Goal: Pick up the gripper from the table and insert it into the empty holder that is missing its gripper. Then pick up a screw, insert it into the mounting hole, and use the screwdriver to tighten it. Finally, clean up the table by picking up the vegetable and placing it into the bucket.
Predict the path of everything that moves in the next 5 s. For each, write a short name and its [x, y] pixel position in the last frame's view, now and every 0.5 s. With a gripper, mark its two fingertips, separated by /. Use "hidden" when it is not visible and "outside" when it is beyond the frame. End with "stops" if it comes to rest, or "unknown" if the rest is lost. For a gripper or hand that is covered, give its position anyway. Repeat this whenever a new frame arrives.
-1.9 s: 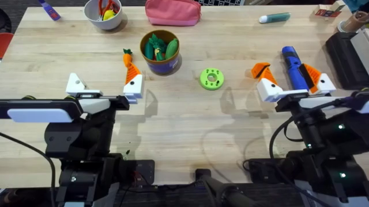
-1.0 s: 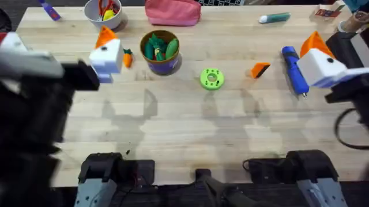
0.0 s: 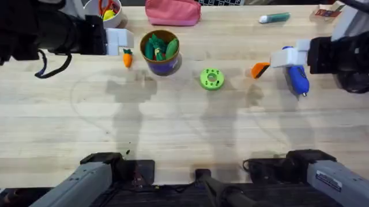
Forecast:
toy carrot: [127, 58] [127, 58] [127, 58] [127, 58] [122, 58] [116, 59] stops
left gripper: [89, 38]/[131, 45] [81, 32]/[121, 39] [95, 33]/[127, 45] [105, 46]/[137, 59] [110, 51]/[137, 63] [108, 46]/[130, 58] [97, 33]/[122, 46] [86, 20]/[113, 34] [68, 21]/[108, 33] [48, 26]/[103, 34] [21, 43]/[92, 41]

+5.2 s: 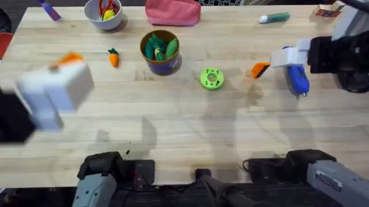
left gripper: [0, 69]/[79, 54] [16, 81]/[96, 69] [49, 60]/[127, 61] [84, 63]/[146, 67] [116, 67]/[165, 78] [135, 76]/[178, 104] [147, 81]/[186, 119] stops

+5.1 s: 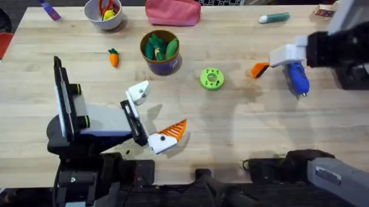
orange gripper finger piece: [260, 70] [260, 70] [260, 70] [259, 70] [259, 70] [260, 70] [261, 63] [254, 28] [214, 19] [196, 38] [182, 78]
right gripper: [266, 64]/[310, 62] [253, 68]/[285, 66] [250, 70]/[272, 70] [254, 67]/[272, 67] [256, 67]/[272, 67] [260, 67]/[269, 68] [264, 59]/[268, 62] [258, 25]/[262, 30] [222, 17]/[226, 24] [207, 38]/[210, 45] [194, 74]/[196, 79]

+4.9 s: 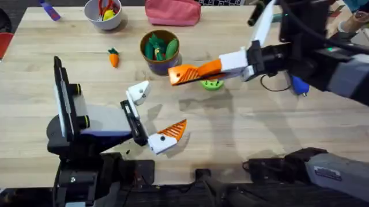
orange gripper finger piece: [184, 75] [173, 89] [167, 94] [166, 97] [164, 97] [162, 96] [160, 96] [159, 95] [156, 92] [150, 92] [149, 91]
right gripper: [196, 71]/[199, 77] [184, 83]/[187, 89] [178, 89]/[181, 94] [176, 92]/[179, 98] [174, 91]/[177, 97] [172, 90]/[175, 96] [171, 90]/[174, 96] [170, 89]/[173, 95] [166, 87]/[169, 93] [160, 86]/[163, 92] [158, 85]/[161, 92]

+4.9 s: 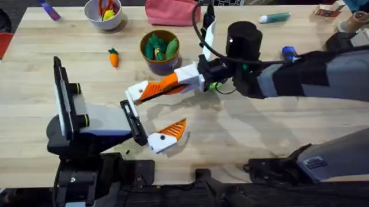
left gripper: [147, 81]/[186, 118] [147, 81]/[186, 118] [147, 81]/[186, 117] [146, 80]/[186, 117] [163, 84]/[186, 118] [170, 86]/[186, 118] stops
right gripper: [159, 85]/[161, 92] [158, 85]/[161, 91] [157, 83]/[160, 90] [156, 83]/[160, 90] [154, 77]/[164, 89] [153, 76]/[166, 89] [153, 76]/[167, 89] [184, 75]/[198, 86] [216, 78]/[243, 70] [210, 81]/[231, 68] [211, 82]/[227, 73]

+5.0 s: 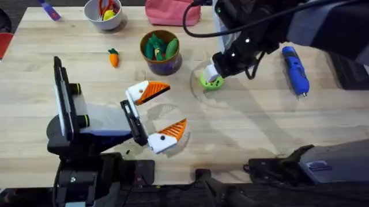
right gripper: [211, 82]/[227, 73] [215, 85]/[225, 79] [216, 86]/[223, 82] [221, 75]/[225, 72] [225, 64]/[228, 62] [215, 54]/[218, 53] [174, 66]/[176, 65] [149, 85]/[152, 84] [144, 93]/[146, 91] stops

